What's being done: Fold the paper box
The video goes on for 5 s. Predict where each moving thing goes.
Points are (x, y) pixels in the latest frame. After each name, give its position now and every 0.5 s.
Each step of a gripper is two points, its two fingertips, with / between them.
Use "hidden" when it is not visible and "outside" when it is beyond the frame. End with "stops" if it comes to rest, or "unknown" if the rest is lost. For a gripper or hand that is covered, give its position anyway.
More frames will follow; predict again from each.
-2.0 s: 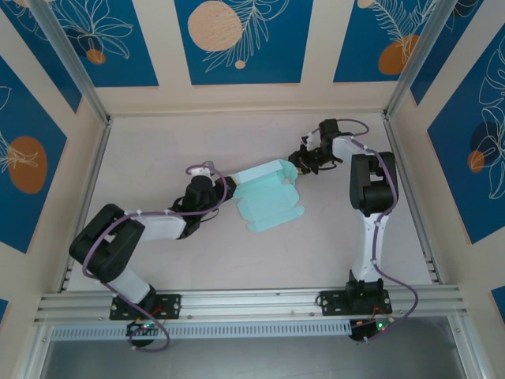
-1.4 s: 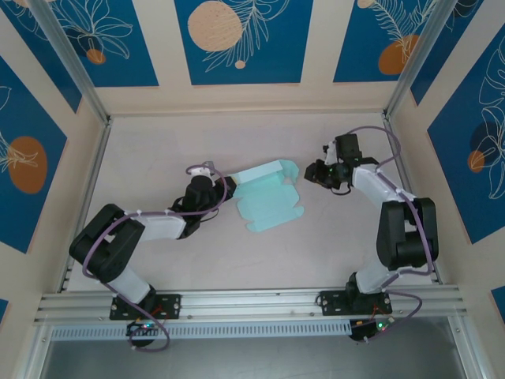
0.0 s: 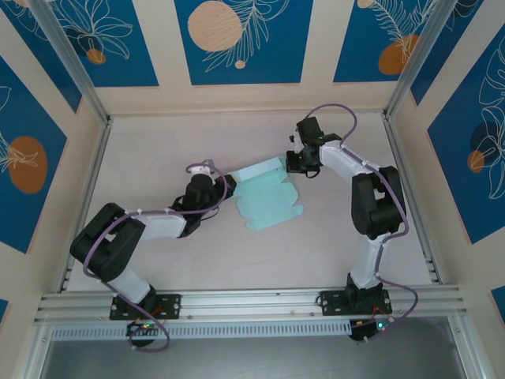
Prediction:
light blue paper box: (267, 192) (266, 188) (266, 185) (266, 182) (266, 183) (266, 183) (266, 182) (267, 178) (267, 181) (267, 184) (267, 186)
robot's right gripper: (289, 168)/(290, 168) (287, 164)/(288, 164) (284, 155)/(285, 155) (280, 154)/(281, 153) (278, 173)/(290, 173) (287, 174)/(296, 174) (283, 165)/(289, 166) (283, 159)/(283, 159) (281, 168)/(282, 168) (277, 175)/(278, 175) (275, 178)/(283, 178)

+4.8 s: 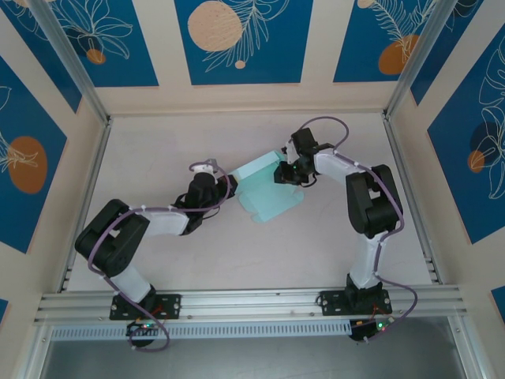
light blue paper box: (267, 186) (267, 186) (267, 186) (265, 185) (265, 185) (265, 183) (264, 177) (263, 172) (262, 166) (261, 162) (261, 159)
robot's left gripper: (235, 179)/(235, 179) (234, 179)/(234, 179) (234, 179)/(234, 179) (233, 179)/(233, 179) (234, 178)/(234, 178) (234, 175)/(234, 175) (233, 168)/(233, 168) (232, 162)/(232, 162) (233, 154)/(233, 154) (232, 147)/(232, 147) (232, 147)/(232, 147)
robot's right gripper: (277, 180)/(283, 181) (284, 171)/(292, 172) (292, 144)/(295, 146) (277, 156)/(280, 157) (296, 164)/(305, 166) (278, 165)/(288, 164) (277, 160)/(287, 159) (282, 162)/(292, 163) (275, 148)/(285, 149) (273, 142)/(283, 140) (278, 139)/(286, 135)

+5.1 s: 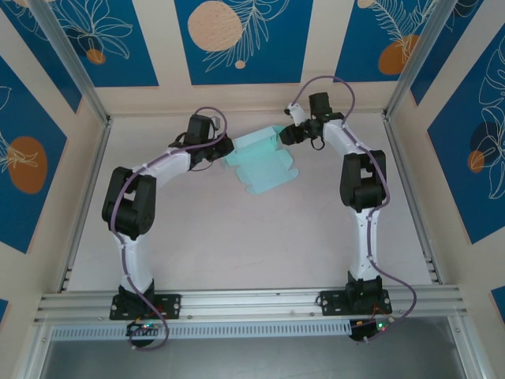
light blue paper box: (261, 159) (259, 160) (259, 161) (259, 160) (259, 157) (259, 154) (259, 153) (258, 151) (257, 150) (255, 150) (252, 149)
robot's right gripper: (280, 137)/(288, 133) (278, 146)/(284, 141) (285, 148)/(292, 142) (278, 136)/(286, 130) (284, 141)/(285, 141) (282, 132)/(283, 132) (279, 130)/(280, 130) (278, 128)/(279, 128) (275, 127)/(275, 127) (267, 124)/(268, 123) (262, 125)/(263, 125)

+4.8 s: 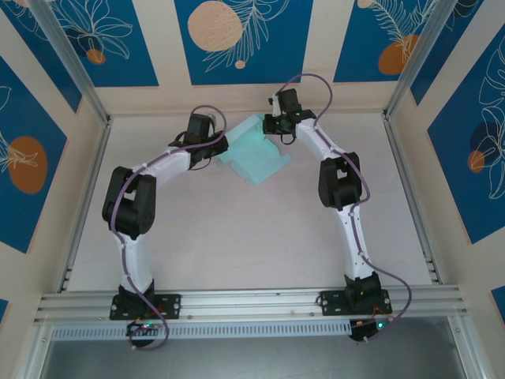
light blue paper box: (253, 149) (250, 149) (248, 154) (241, 176) (241, 185) (246, 183) (251, 182) (250, 179) (248, 176) (243, 171) (238, 167)
robot's left gripper: (227, 144)/(227, 144) (227, 145)/(227, 145) (225, 147)/(225, 147) (220, 164)/(220, 164) (223, 174)/(223, 174) (222, 173)/(222, 173) (222, 173)/(222, 173) (216, 171)/(216, 171) (216, 168)/(218, 166) (205, 165)/(212, 157) (198, 105)/(220, 110)
robot's right gripper: (263, 127)/(264, 127) (260, 127)/(261, 127) (260, 131)/(260, 132) (254, 174)/(262, 174) (248, 191)/(269, 189) (259, 193)/(282, 193) (277, 182)/(284, 184) (263, 174)/(263, 174) stops

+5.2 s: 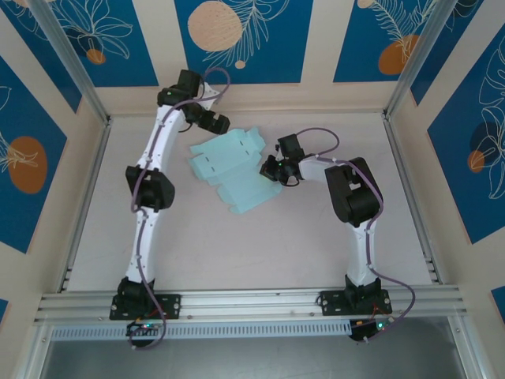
light blue paper box: (238, 167) (236, 169) (237, 170) (238, 170) (246, 172) (258, 191) (266, 190) (266, 190) (264, 191) (263, 192) (264, 196)
robot's left gripper: (203, 119)/(225, 127) (199, 136)/(216, 143) (204, 145)/(216, 150) (214, 149)/(215, 150) (229, 143)/(229, 143) (229, 167)/(229, 168) (236, 170)/(236, 170) (244, 162)/(244, 163) (247, 165)/(247, 165) (249, 165)/(249, 165) (251, 171)/(251, 172)
robot's right gripper: (261, 173)/(262, 173) (260, 174)/(261, 174) (260, 174)/(261, 174) (261, 174)/(261, 175) (267, 177)/(268, 177) (267, 191)/(267, 191) (281, 177)/(281, 177) (310, 152)/(311, 154) (297, 161)/(299, 163) (288, 180)/(290, 182) (290, 181)/(292, 182)

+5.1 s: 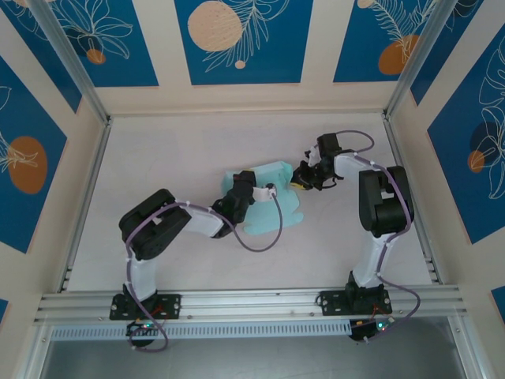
light blue paper box: (264, 197) (265, 197) (265, 197) (265, 196) (265, 194) (264, 188) (261, 194) (258, 204) (254, 210) (252, 208) (252, 207)
robot's left gripper: (252, 172)/(252, 172) (252, 172)/(252, 172) (254, 173)/(254, 173) (254, 173)/(254, 173) (252, 171)/(252, 171) (254, 167)/(254, 170) (233, 146)/(254, 170) (181, 169)/(203, 170) (202, 174)/(212, 174) (219, 177)/(223, 177) (222, 182)/(226, 182)
robot's right gripper: (290, 182)/(293, 184) (287, 185)/(290, 186) (283, 184)/(291, 185) (279, 177)/(287, 177) (278, 173)/(282, 171) (277, 166)/(278, 166) (273, 173)/(274, 173) (275, 187)/(277, 187) stops

